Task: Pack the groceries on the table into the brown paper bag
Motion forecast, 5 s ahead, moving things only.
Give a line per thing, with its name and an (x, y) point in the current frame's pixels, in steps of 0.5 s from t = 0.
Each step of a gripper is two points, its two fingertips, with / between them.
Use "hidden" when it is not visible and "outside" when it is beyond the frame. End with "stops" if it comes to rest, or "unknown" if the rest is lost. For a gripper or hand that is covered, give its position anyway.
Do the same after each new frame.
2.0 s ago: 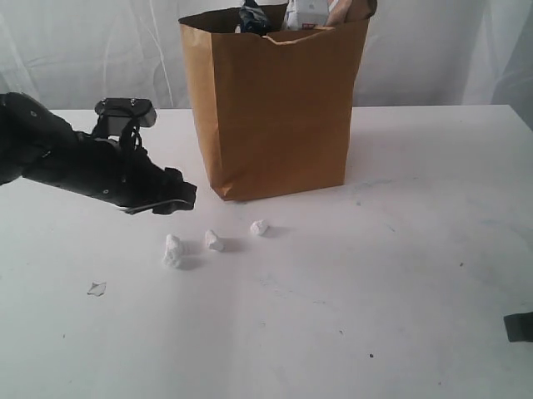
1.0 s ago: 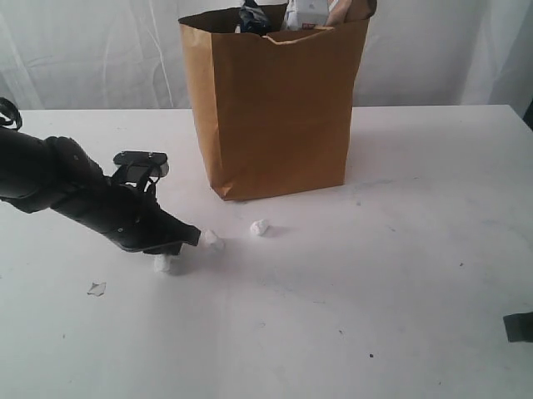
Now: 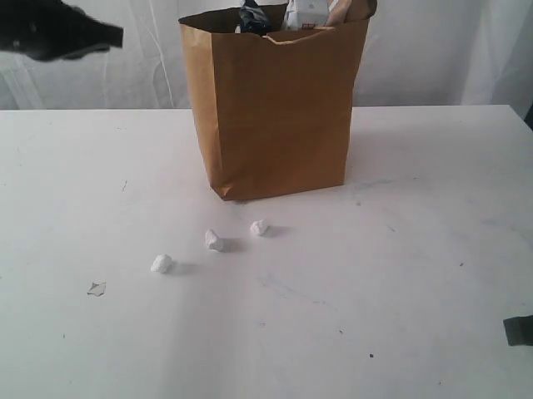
robot's left gripper: (105, 39)/(111, 38) outside outside (230, 5)/(240, 13) (225, 19)/(243, 27) outside (73, 62)/(75, 61) (122, 190)/(125, 190) (121, 243)/(124, 242) (116, 265)/(120, 265) (95, 239)/(146, 248)
robot's right gripper: outside outside outside outside outside outside outside (531, 338)/(531, 338) (528, 341)/(528, 341) stops

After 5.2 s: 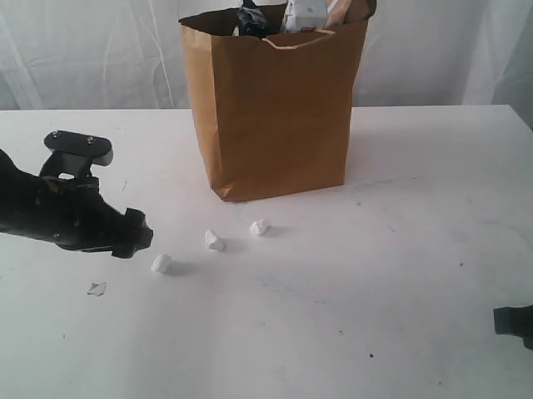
robot's left gripper: (98, 228)/(156, 234) (149, 240)/(199, 257) (169, 259)/(176, 261) (131, 208)/(148, 212) (122, 252)/(156, 265) (143, 250)/(177, 258) (147, 260)/(174, 268) (153, 240)/(158, 243) (74, 17)/(81, 16) outside outside

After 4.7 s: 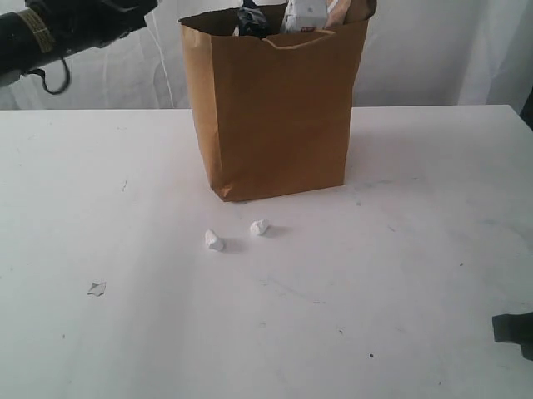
robot's left gripper: outside outside (196, 7)/(218, 10) (209, 21)/(225, 26) (204, 10)/(221, 15) (67, 19)/(69, 19) outside (159, 162)/(161, 162) (187, 181)/(226, 201) (209, 214)/(243, 238) (214, 219)/(236, 240)

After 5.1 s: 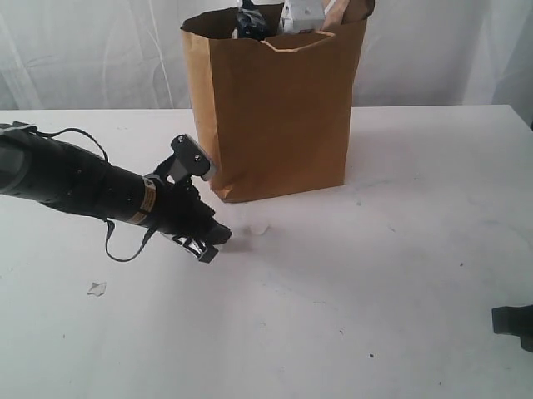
small white lump: (217, 241) hidden (231, 233) (231, 233) (231, 233) (231, 233) (231, 226) (215, 160) (147, 9) hidden hidden
robot's left gripper: (214, 219)/(235, 239) (202, 244)/(225, 267) (204, 245)/(206, 247) (211, 204)/(232, 231) (222, 215)/(242, 239) (227, 214)/(247, 239) (233, 230)/(239, 238) (218, 174)/(222, 178) outside outside (201, 5)/(226, 12)

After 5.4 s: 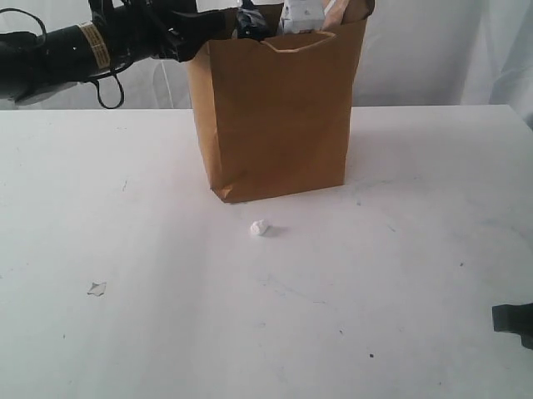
small white lump: (259, 227) (259, 227) (259, 227) (259, 227) (259, 227) (259, 227) (265, 228) hidden (259, 155) (181, 27) hidden
robot's left gripper: (202, 7)/(230, 16) (143, 42)/(144, 42) outside (180, 218)/(183, 218) (249, 207)/(259, 243) (249, 215)/(266, 244) (266, 224)/(279, 253) (276, 221)/(278, 224) (265, 162)/(267, 164) (178, 21)/(181, 23) outside
robot's right gripper: (523, 338)/(523, 338) (524, 335)/(524, 335) (524, 333)/(524, 333) (523, 323)/(523, 323) (521, 325)/(521, 325) (520, 330)/(520, 330) (520, 330)/(520, 330) (520, 330)/(520, 330) (520, 330)/(520, 330) (520, 330)/(520, 330) (519, 334)/(519, 334)

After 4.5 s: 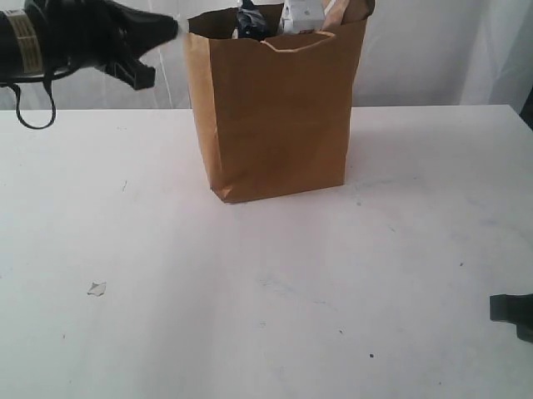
small white lump: (181, 27) hidden (219, 1) hidden hidden hidden hidden hidden hidden hidden hidden
robot's left gripper: (178, 21)/(181, 23) outside (225, 4)/(227, 5) (212, 15)/(240, 33) outside outside/(2, 104) (84, 115)/(87, 115) outside outside stops
robot's right gripper: (520, 330)/(520, 330) (519, 334)/(519, 334) (518, 337)/(518, 337) (517, 340)/(517, 340) (517, 340)/(517, 340) (516, 336)/(517, 336) (515, 327)/(515, 327) outside outside stops

